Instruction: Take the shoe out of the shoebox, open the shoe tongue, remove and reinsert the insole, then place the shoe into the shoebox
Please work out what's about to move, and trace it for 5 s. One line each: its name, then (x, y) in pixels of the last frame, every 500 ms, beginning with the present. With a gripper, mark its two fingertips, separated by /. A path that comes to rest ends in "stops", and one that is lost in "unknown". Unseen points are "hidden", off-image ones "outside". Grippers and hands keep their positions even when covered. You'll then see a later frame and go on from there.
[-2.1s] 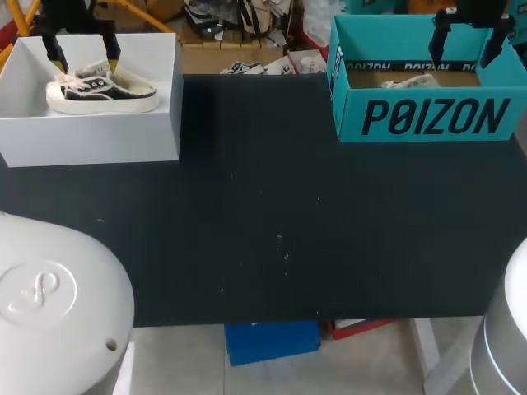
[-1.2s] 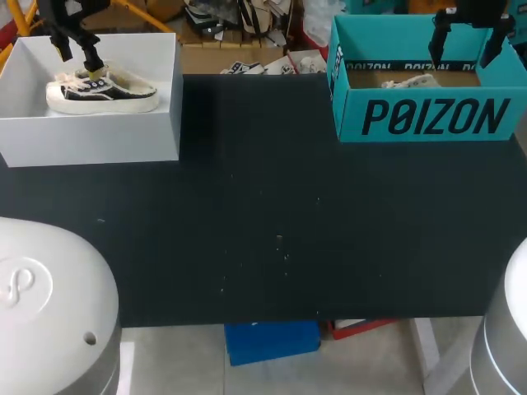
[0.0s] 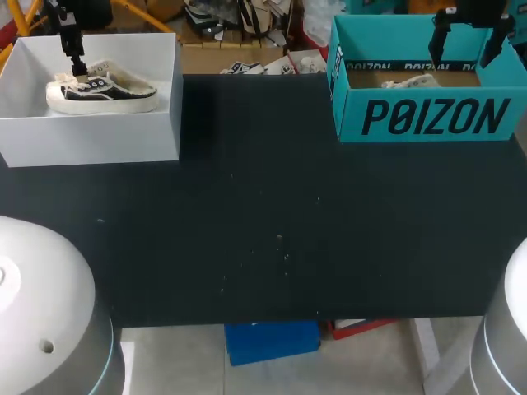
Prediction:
black canvas sneaker: (102, 91) (102, 91) (102, 91) (102, 91) (102, 91) (100, 90) (93, 78) (91, 54) (114, 54) (158, 106) (199, 155)
robot's left gripper: (81, 56)/(85, 81) (91, 65)/(92, 85) (97, 81)/(98, 94) (104, 96)/(105, 106) (107, 99)/(107, 107) (106, 100)/(106, 101) (98, 80)/(98, 80) (92, 54)/(92, 55) (119, 53)/(119, 53) (169, 107)/(169, 108) (212, 165)/(212, 166)

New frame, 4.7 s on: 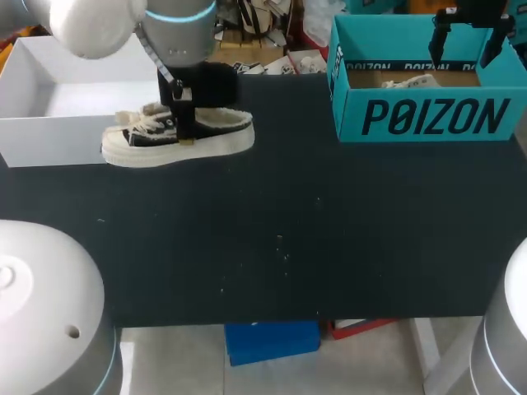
black canvas sneaker: (177, 136) (214, 167) (231, 192) (245, 204) stops
robot's left gripper: (187, 139)/(187, 140) (225, 175)/(225, 176) (243, 201)/(243, 202) (256, 212)/(256, 213) (267, 193)/(267, 218) (238, 160)/(240, 194) (195, 150)/(195, 182) (191, 152)/(191, 184) (186, 151)/(185, 183) (173, 158)/(167, 193) (177, 159)/(173, 195)
robot's right gripper: (437, 67)/(479, 66) (437, 67)/(479, 66) (437, 67)/(479, 66) (437, 67)/(479, 66) (437, 67)/(479, 66) (437, 67)/(479, 66) (437, 67)/(479, 66) (437, 67)/(479, 66) (437, 67)/(479, 66) (437, 67)/(479, 66) (414, 70)/(453, 62)

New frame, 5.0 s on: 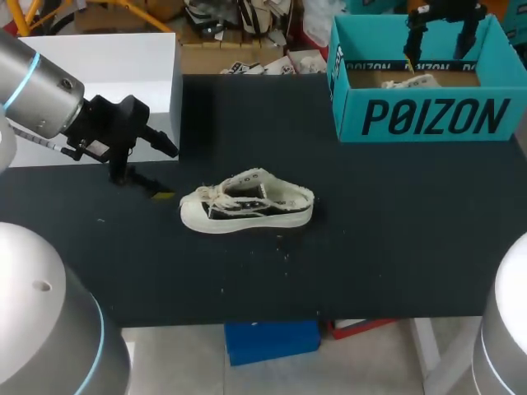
robot's right gripper: (414, 70)/(453, 62) (404, 81)/(430, 59) (393, 91)/(400, 60) (376, 126)/(363, 92) (366, 145)/(348, 109) (346, 154)/(335, 116) (319, 178)/(322, 138) (311, 193)/(314, 154) (317, 181)/(320, 144) (312, 198)/(313, 161) (309, 202)/(307, 168)

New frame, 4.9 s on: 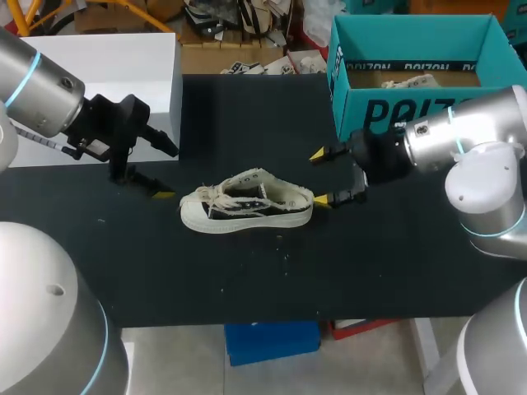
robot's left gripper: (178, 159)/(173, 194) (178, 159)/(173, 194) (178, 159)/(173, 194) (178, 159)/(173, 194) (178, 159)/(173, 194) (178, 159)/(173, 194) (178, 159)/(173, 194) (179, 161)/(190, 194) (187, 158)/(204, 188) (209, 159)/(243, 175) (216, 167)/(259, 168)
robot's right gripper: (312, 200)/(310, 166) (298, 211)/(296, 178) (290, 221)/(289, 188) (288, 224)/(288, 192) (288, 222)/(288, 191) (287, 226)/(286, 195) (286, 221)/(284, 196) stops

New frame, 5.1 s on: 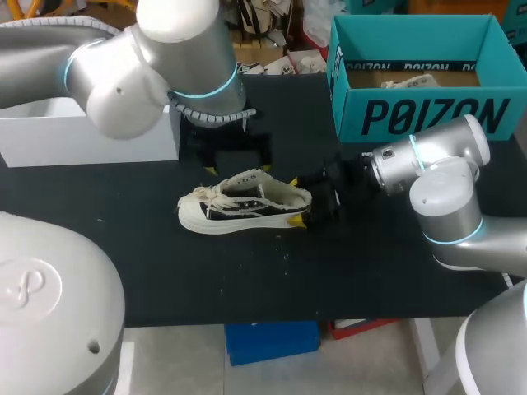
robot's left gripper: (219, 169)/(262, 168) (230, 178)/(273, 181) (226, 181)/(265, 192) (222, 189)/(257, 202) (231, 193)/(245, 199) (242, 187)/(243, 187) (236, 179)/(237, 179) (220, 184)/(220, 184) (207, 195)/(207, 195) (201, 198)/(207, 196) (192, 179)/(228, 174)

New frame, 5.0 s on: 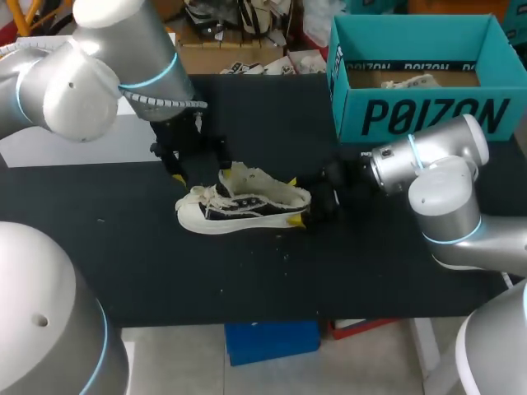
robot's left gripper: (192, 179)/(228, 174) (233, 165)/(245, 167) (265, 163)/(265, 163) (266, 165)/(266, 165) (260, 164)/(260, 164) (262, 175)/(262, 175) (264, 179)/(264, 179) (263, 181)/(263, 181) (257, 190)/(257, 190) (258, 201)/(258, 201) (260, 212)/(260, 212)

